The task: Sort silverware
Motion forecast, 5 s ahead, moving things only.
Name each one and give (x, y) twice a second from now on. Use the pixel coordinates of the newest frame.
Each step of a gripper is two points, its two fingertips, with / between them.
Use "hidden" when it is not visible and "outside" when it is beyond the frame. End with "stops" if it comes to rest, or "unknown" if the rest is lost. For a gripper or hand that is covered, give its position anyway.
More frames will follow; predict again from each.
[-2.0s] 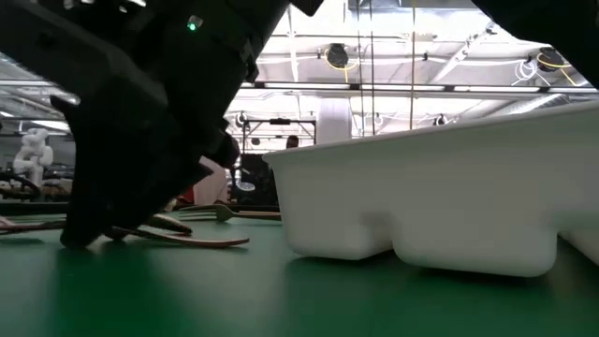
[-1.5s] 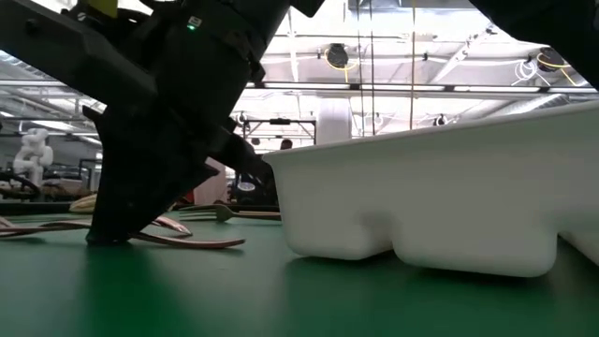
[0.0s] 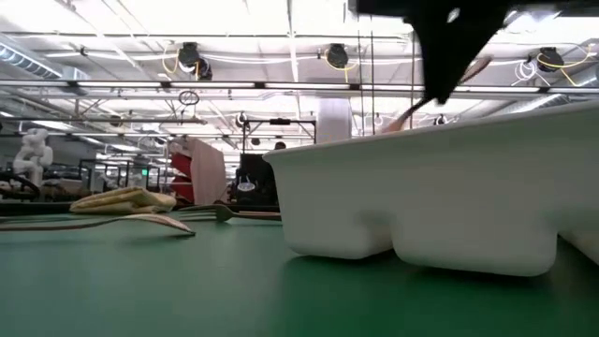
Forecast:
robot's right gripper: (432, 103)/(432, 103) (441, 144)/(441, 144) (442, 166)/(437, 165) (453, 164)/(428, 157) (427, 146)/(423, 145) (412, 170)/(412, 170) (421, 197)/(421, 197) (419, 219)/(419, 219) (400, 170)/(400, 170) (235, 34)/(237, 41) (257, 131)/(262, 132)

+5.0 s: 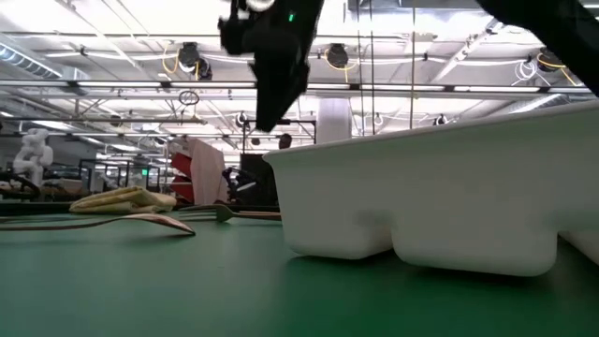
copper fork: (245, 214) (245, 214) (246, 214) (305, 103) (355, 62) (376, 102) hidden hidden hidden hidden hidden
robot's left gripper: outside outside outside outside outside outside outside outside outside (120, 24)/(121, 22) (48, 137)/(52, 138)
robot's right gripper: (257, 131)/(262, 132) (251, 223)/(256, 219) (254, 228)/(255, 228) (260, 89)/(260, 89) (367, 59)/(367, 59) (417, 129)/(417, 129) (433, 180)/(433, 180) (437, 194)/(424, 200) (395, 153)/(370, 167) outside outside

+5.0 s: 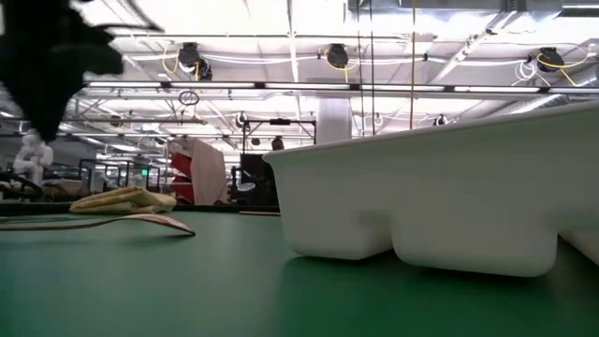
copper knife: (21, 221) (21, 221) (21, 221) (21, 221) (21, 221) (21, 221) (21, 221) (36, 222) (111, 224) (130, 225) (131, 225)
robot's left gripper: (48, 137)/(52, 138) outside (2, 185)/(6, 185) outside outside outside outside/(3, 244) (4, 235)/(8, 236) (131, 218)/(131, 218) (178, 178)/(178, 178) (128, 186)/(128, 186)
robot's right gripper: outside outside outside outside outside outside outside outside outside outside outside/(394, 4)

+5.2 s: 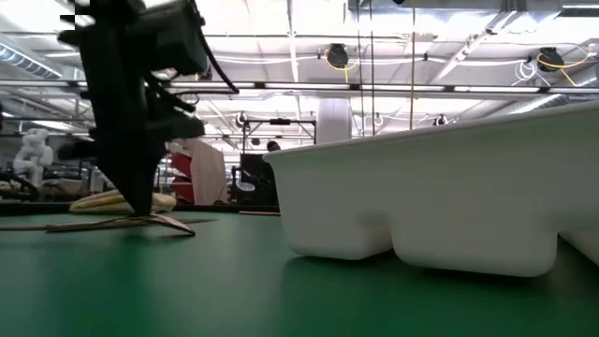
copper knife: (131, 225) (169, 225) (321, 227) (323, 227) (323, 227) (325, 227) (308, 224) (296, 222) (296, 222) (296, 222) (272, 221)
robot's left gripper: (143, 212)/(143, 212) (201, 223)/(201, 223) (223, 212)/(223, 212) (156, 137)/(164, 133) (142, 134)/(149, 130) (139, 135)/(145, 133) (128, 138)/(133, 137) (127, 138)/(132, 137) (128, 138)/(133, 137) (124, 145)/(129, 144) (124, 145)/(128, 144)
robot's right gripper: outside/(397, 2) outside outside (303, 101)/(298, 122) (310, 227)/(312, 232) (329, 267)/(331, 264) (275, 222)/(275, 222) (277, 167)/(280, 168) (293, 232)/(308, 229) (309, 256)/(310, 256) (268, 213)/(268, 213)

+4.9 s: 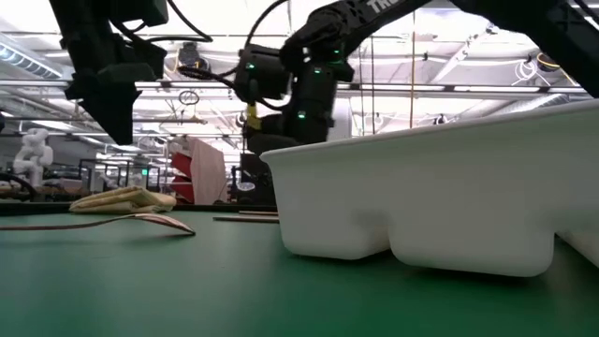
copper knife: (279, 221) (244, 221) (244, 221) (253, 221) (265, 222) (264, 222) (264, 222) (264, 222) (265, 222) (265, 222) (259, 221)
robot's left gripper: (124, 145)/(128, 144) (124, 145)/(128, 144) (110, 146)/(114, 147) (111, 146)/(115, 147) (117, 145)/(121, 147) (166, 147)/(169, 147) (203, 193)/(202, 191) (213, 218)/(211, 217) (209, 227)/(207, 227) (211, 228)/(209, 227) (212, 212)/(211, 211)
robot's right gripper: (282, 226)/(282, 226) (238, 175)/(240, 176) (216, 224)/(234, 225) (243, 262)/(244, 263) (252, 204)/(252, 204) (312, 185)/(313, 185) (305, 151)/(308, 153) (275, 149)/(280, 153) (249, 209)/(261, 209) (273, 247)/(279, 246) (273, 251)/(273, 251)

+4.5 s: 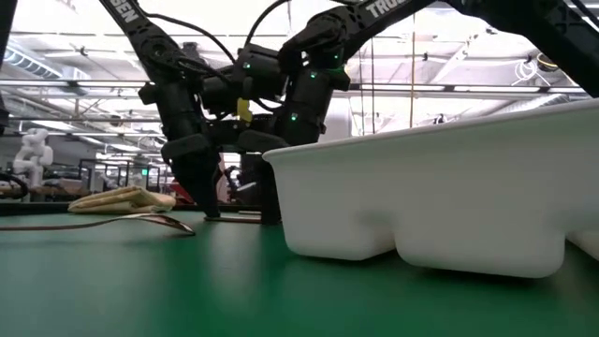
copper knife: (265, 222) (259, 221) (253, 221) (250, 221) (250, 221) (250, 221) (251, 221) (249, 221) (245, 221) stops
robot's left gripper: (211, 228)/(209, 227) (212, 212)/(211, 211) (200, 199)/(200, 199) (195, 201)/(195, 201) (185, 217)/(185, 216) (186, 216)/(185, 215) (192, 214)/(191, 213) (190, 219)/(188, 218) (188, 218)/(187, 218) (189, 216)/(188, 215) (183, 197)/(182, 196)
robot's right gripper: (273, 247)/(279, 246) (273, 251)/(273, 251) (253, 217)/(253, 217) (252, 200)/(253, 200) (245, 202)/(253, 202) (240, 223)/(248, 222) (251, 251)/(253, 251) (251, 249)/(251, 249) (237, 217)/(237, 217) (252, 213)/(253, 213) (250, 212)/(254, 212)

